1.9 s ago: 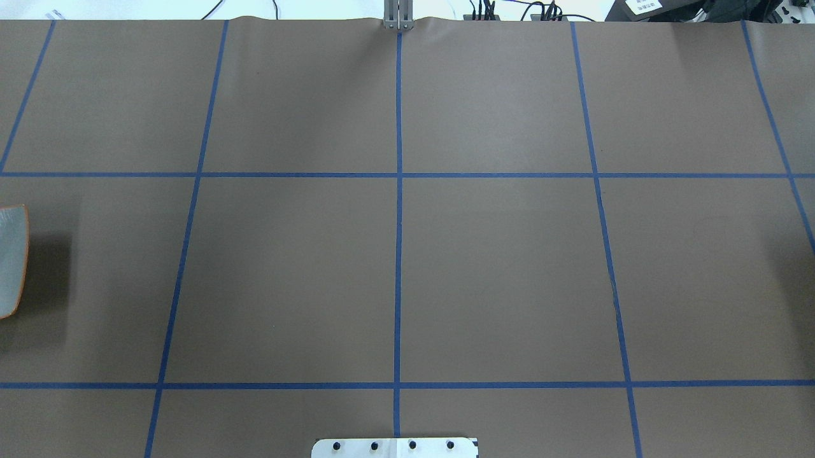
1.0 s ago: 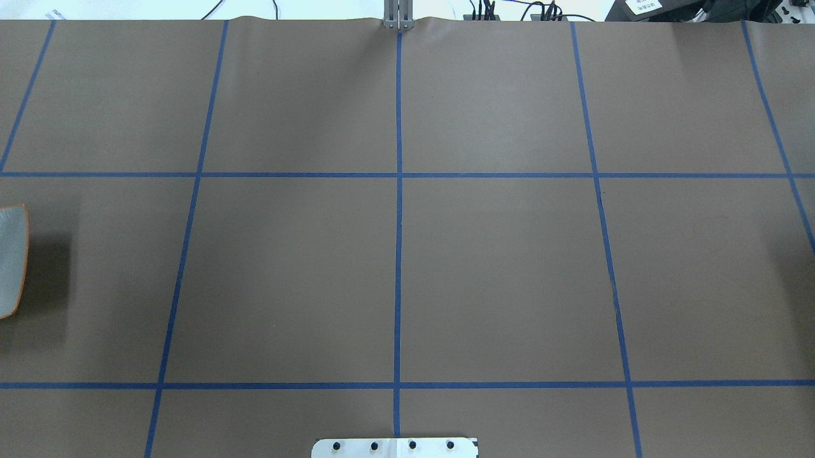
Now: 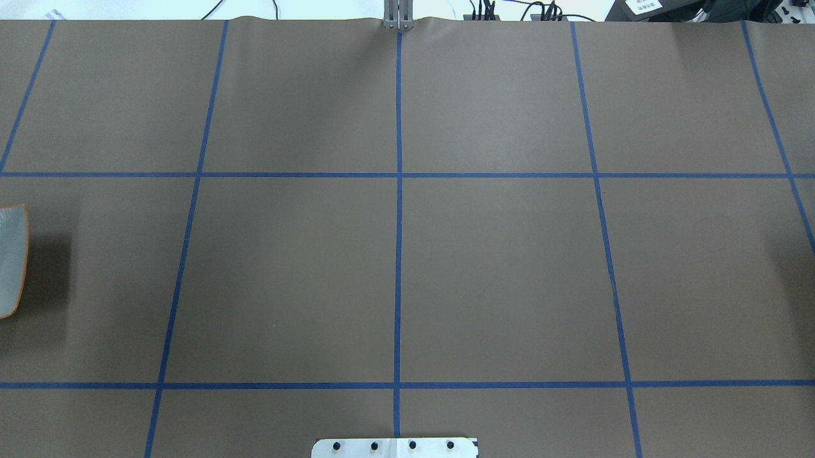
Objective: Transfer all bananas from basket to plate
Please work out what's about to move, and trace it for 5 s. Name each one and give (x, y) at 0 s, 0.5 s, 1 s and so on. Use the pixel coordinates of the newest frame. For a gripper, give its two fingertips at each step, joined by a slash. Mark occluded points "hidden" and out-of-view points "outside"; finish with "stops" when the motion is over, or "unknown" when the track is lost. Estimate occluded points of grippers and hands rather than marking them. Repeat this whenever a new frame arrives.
bright yellow banana: hidden hidden hidden hidden hidden hidden hidden (605, 156) (561, 165) (457, 191) (418, 185)
robot's left gripper: outside outside outside outside outside outside (14, 120)/(64, 115) (160, 129)/(205, 122) (259, 142)/(301, 132) (312, 150)/(353, 143) (348, 172)/(387, 164)
robot's right gripper: outside outside outside outside outside outside outside (654, 121)/(671, 124) (533, 134)/(552, 138) (455, 151)/(474, 155) (417, 146)/(436, 152)

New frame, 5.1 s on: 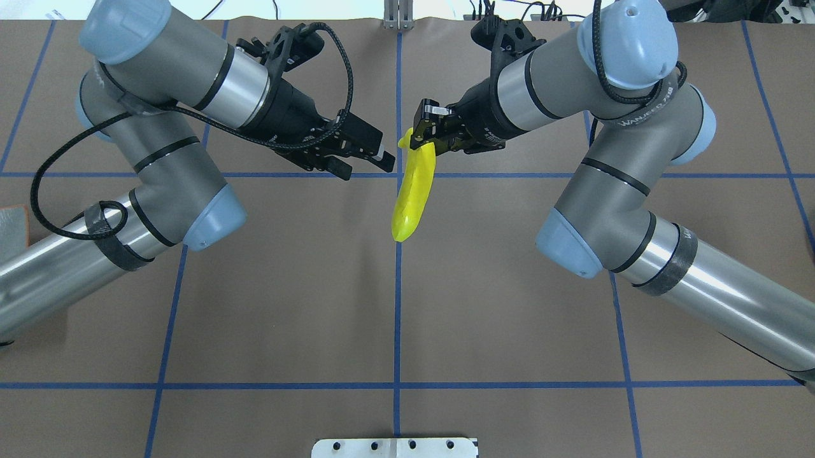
bright yellow banana: (414, 184) (402, 181) (389, 177) (387, 178) (360, 176) (227, 191) (69, 229) hidden hidden hidden hidden
robot's left gripper: (351, 173)/(390, 166) (368, 183)/(405, 176) (378, 188)/(411, 182) (390, 191)/(406, 187) (374, 189)/(389, 184) (234, 201)/(247, 194) (76, 240)/(89, 234) outside outside outside outside
robot's right gripper: (414, 145)/(433, 150) (397, 135)/(417, 143) (391, 133)/(411, 141) (390, 132)/(412, 142) (433, 124)/(477, 145) (534, 138)/(572, 159) (552, 141)/(590, 163) (555, 138)/(592, 160) (556, 138)/(593, 159) (562, 141)/(599, 162) (563, 141)/(600, 162)

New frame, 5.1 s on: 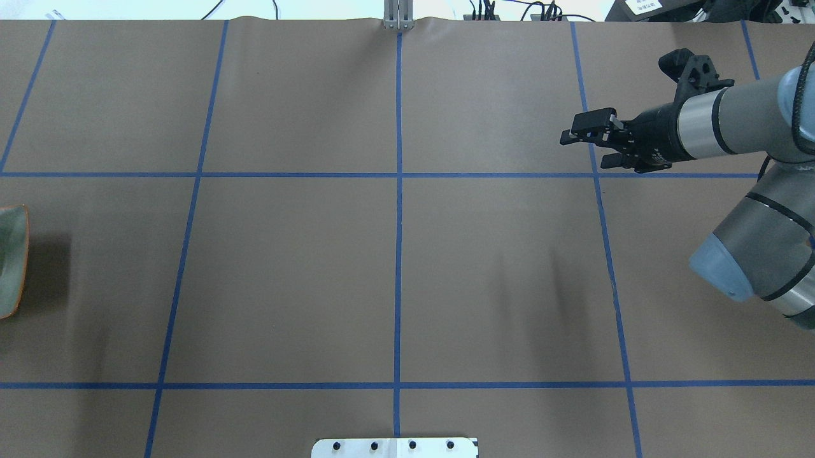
robot's left gripper: outside outside outside/(11, 242) outside/(21, 231) outside/(25, 228) outside/(27, 223) stops
robot's right gripper: (563, 141)/(600, 162) (583, 130)/(620, 154) (718, 156)/(759, 168) outside outside outside outside outside outside outside outside

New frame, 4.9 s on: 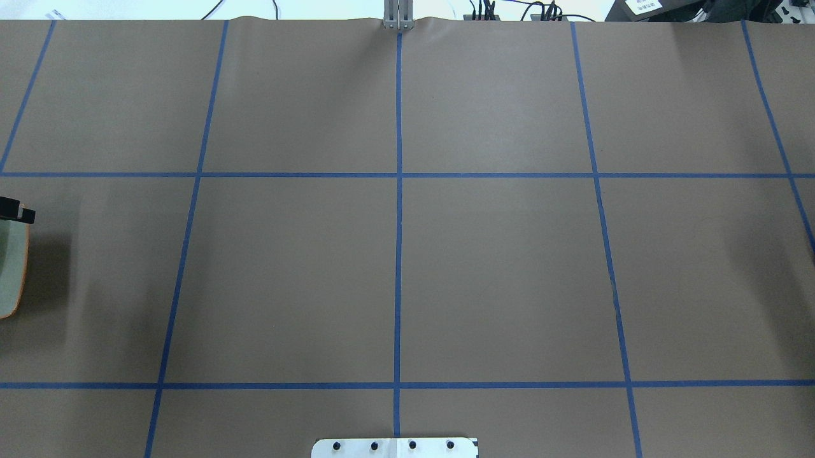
yellow banana with dark tip: hidden hidden hidden hidden (566, 189) (509, 198) (480, 206) (475, 214) (472, 217) stops
robot's left gripper: outside/(31, 218) outside/(33, 218) (21, 200)/(62, 196) (148, 152)/(186, 138) (287, 168)/(326, 156) (373, 192)/(411, 187) (414, 222)/(449, 216) (427, 223)/(460, 222) (446, 224)/(476, 223) (458, 229)/(487, 228) (466, 229)/(488, 229)
robot's right gripper: outside outside outside (673, 148)/(695, 152) (528, 155)/(549, 162) (482, 164)/(503, 172) (472, 164)/(493, 173) (465, 175)/(487, 183) (462, 179)/(483, 187) (456, 178)/(478, 186) (454, 178)/(476, 186)

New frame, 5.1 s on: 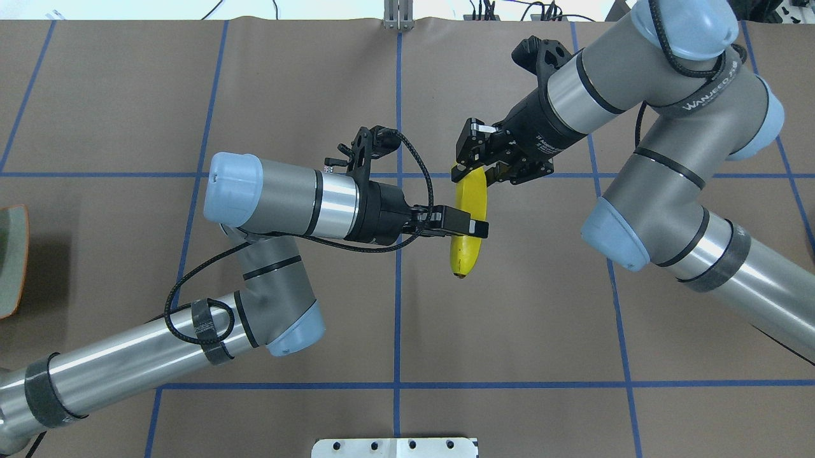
yellow banana with dark tip: (470, 219) (468, 217) (435, 210) (242, 201) (92, 196) hidden hidden hidden (0, 228) (0, 243) (0, 252)
robot's left gripper: (468, 229)/(487, 229) (472, 228)/(486, 228) (420, 227)/(433, 226) (245, 209)/(255, 208) (79, 212)/(90, 217) (3, 216)/(19, 224) outside outside outside outside outside
robot's right gripper: (454, 178)/(476, 186) (456, 167)/(488, 179) (528, 131)/(570, 154) (575, 121)/(615, 145) (585, 118)/(625, 142) (585, 119)/(625, 143) (580, 126)/(620, 149) (577, 129)/(617, 151) (575, 132)/(615, 154) stops

